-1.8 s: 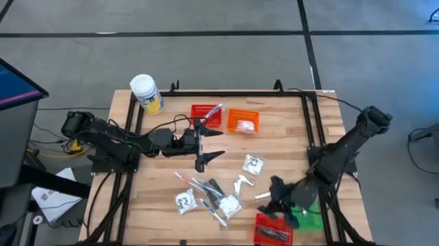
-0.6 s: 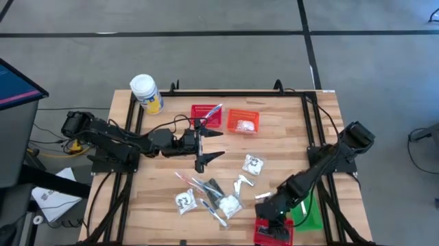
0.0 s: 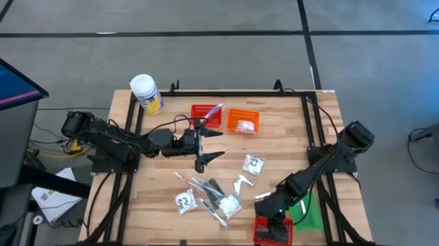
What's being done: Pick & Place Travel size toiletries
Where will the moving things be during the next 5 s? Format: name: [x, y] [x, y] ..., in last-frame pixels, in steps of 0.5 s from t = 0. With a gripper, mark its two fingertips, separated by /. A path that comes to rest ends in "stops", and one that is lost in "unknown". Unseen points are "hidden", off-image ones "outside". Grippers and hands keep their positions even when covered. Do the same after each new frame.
robot's left gripper: [224, 134]/[225, 152] [224, 134]/[225, 152] [224, 136]/[226, 153] [223, 142]/[225, 156] [222, 139]/[225, 152] [221, 132]/[224, 145] [215, 144]/[217, 154] [212, 162]/[212, 172] [204, 167]/[204, 174] [208, 182]/[207, 188] [209, 181]/[208, 187]
robot's right gripper: [270, 234]/[269, 229] [265, 217]/[264, 211] [247, 183]/[246, 179] [229, 140]/[229, 135] [229, 123]/[230, 119] [232, 127]/[233, 123] [240, 138]/[240, 134] [238, 138]/[238, 133] stops

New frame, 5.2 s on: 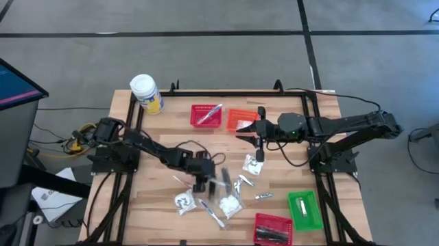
blue and white wrapped toothbrush: [211, 180] [210, 172] [209, 168] [210, 168] [211, 167] [212, 164] [214, 164] [209, 166] [190, 165] stops
black wrapped comb: [212, 188] [212, 182] [213, 179] stops
robot's left gripper: [211, 171]/[211, 177] [213, 169]/[212, 175] [211, 163]/[211, 172] [211, 168]/[211, 170] [213, 164]/[213, 164] [213, 163]/[213, 163] [212, 162]/[212, 162] [210, 165]/[210, 165] [190, 166]/[190, 166] stops
robot's right gripper: [236, 136]/[236, 131] [236, 136]/[236, 132] [236, 136]/[236, 131] [236, 136]/[237, 132] [236, 136]/[237, 132] [236, 136]/[237, 132] [236, 136]/[236, 132] [236, 136]/[236, 131] [219, 152]/[218, 148] [209, 163]/[208, 156] [198, 174]/[196, 156]

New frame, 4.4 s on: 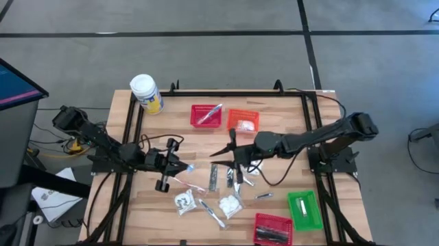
blue and white wrapped toothbrush: [188, 167] [189, 167] [190, 167] [192, 167] [194, 166] [200, 160] [209, 146] [220, 139] [220, 140] [214, 152] [211, 165]
robot's left gripper: [190, 167]/[190, 167] [190, 167]/[190, 167] [191, 166]/[191, 166] [193, 165]/[193, 165] [193, 165]/[193, 165] [194, 165]/[194, 165] [195, 157]/[195, 161] [196, 153]/[196, 158] [195, 149]/[195, 154] [202, 153]/[201, 156] [199, 161]/[198, 163]
robot's right gripper: [211, 162]/[210, 157] [200, 172]/[198, 155] [195, 177]/[192, 159] [193, 172]/[192, 154] [193, 169]/[192, 156] [194, 160]/[194, 159] [204, 146]/[204, 146] [230, 133]/[230, 132] [226, 133]/[226, 133] [217, 142]/[217, 141] [213, 154]/[213, 154]

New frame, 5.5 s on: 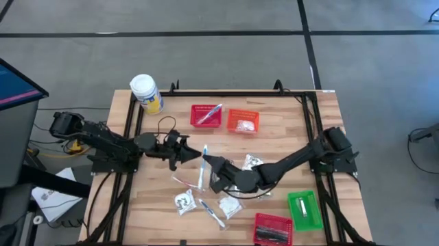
blue and white wrapped toothbrush: [203, 167] [198, 167] [198, 165] [198, 163] [198, 162] [198, 161] [200, 158] [197, 159] [195, 159] stops
robot's left gripper: [202, 155]/[201, 156] [201, 160]/[198, 164] [200, 159]/[194, 167] [201, 155]/[196, 163] [202, 155]/[199, 160] [201, 157]/[200, 159] [201, 157]/[201, 157] [198, 158]/[198, 158] [196, 157]/[196, 158] stops
robot's right gripper: [204, 156]/[204, 156] [199, 156]/[199, 156] [200, 155]/[200, 155] [199, 150]/[199, 150] [199, 149]/[199, 149] [199, 148]/[199, 148] [199, 145]/[199, 144] [203, 139]/[203, 137] [208, 133]/[209, 131] [211, 140]/[212, 137] [212, 138]/[213, 134]

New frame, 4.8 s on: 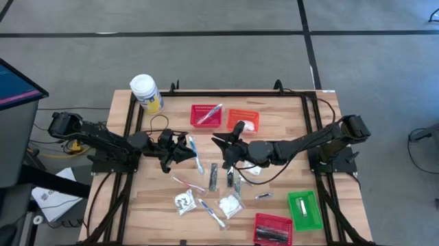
blue and white wrapped toothbrush: [196, 155] [196, 155] [196, 155] [197, 155] [200, 150] [209, 135] [210, 124] [210, 114] [208, 110] stops
robot's left gripper: [197, 154]/[197, 154] [197, 154]/[197, 154] [197, 154]/[197, 154] [197, 154]/[197, 154] [200, 148]/[200, 149] [211, 127]/[211, 127] [218, 105]/[218, 105] [212, 104]/[213, 104] [208, 110]/[208, 111] stops
robot's right gripper: [212, 138]/[213, 134] [211, 141]/[212, 137] [215, 139]/[216, 135] [221, 135]/[221, 131] [232, 127]/[233, 123] [256, 111]/[257, 107] [262, 95]/[264, 91] [263, 96]/[264, 93] stops

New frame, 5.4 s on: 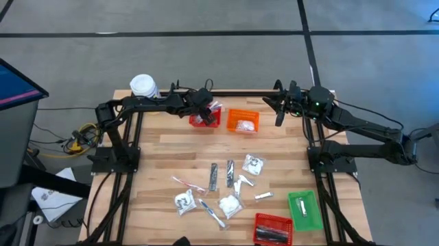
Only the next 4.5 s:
robot's left gripper: [204, 104]/[208, 109] [206, 105]/[211, 113] [211, 111]/[216, 118] [217, 124]/[221, 131] [221, 139]/[224, 147] [222, 153]/[224, 162] [220, 166]/[222, 175] [215, 171]/[218, 178] [219, 177]/[221, 185] [196, 182]/[199, 189]
robot's right gripper: [262, 98]/[264, 95] [263, 98]/[264, 95] [263, 98]/[264, 95] [262, 99]/[264, 96] [262, 100]/[264, 96] [259, 106]/[260, 103] [245, 122]/[246, 118] [243, 152]/[243, 148] [245, 170]/[244, 166] [245, 170]/[243, 167]

